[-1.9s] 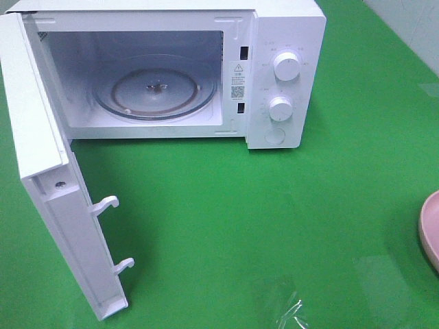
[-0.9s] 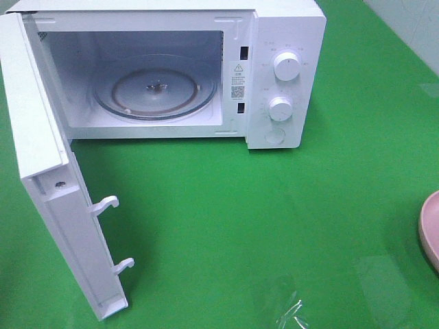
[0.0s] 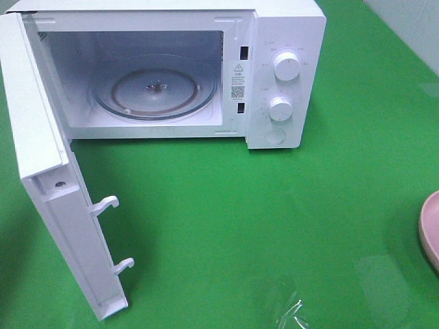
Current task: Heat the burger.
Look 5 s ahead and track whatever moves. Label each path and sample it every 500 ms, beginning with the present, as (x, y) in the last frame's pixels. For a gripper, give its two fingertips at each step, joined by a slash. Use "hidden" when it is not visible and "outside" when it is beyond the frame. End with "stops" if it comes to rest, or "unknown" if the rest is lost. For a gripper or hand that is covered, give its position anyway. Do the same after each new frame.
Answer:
white microwave door: (58, 162) (58, 162) (58, 162) (95, 143) (134, 101) (136, 88) (136, 88) (136, 85) stops
left gripper: outside outside (5, 119)/(14, 156) (59, 146)/(63, 187) (88, 140)/(93, 182) (115, 113)/(124, 150) (146, 94)/(160, 123) (175, 88)/(187, 117) (195, 80)/(205, 110) (168, 98)/(180, 124) (135, 158)/(142, 177)

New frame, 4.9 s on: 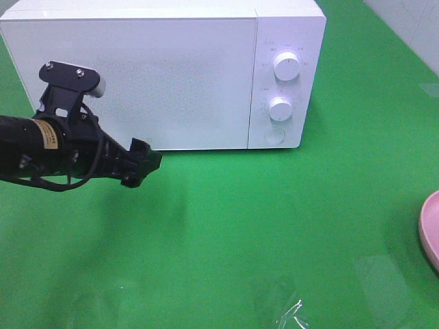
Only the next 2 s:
left gripper: (146, 147)/(159, 160) (88, 204)/(75, 245) (52, 201)/(35, 256) outside outside

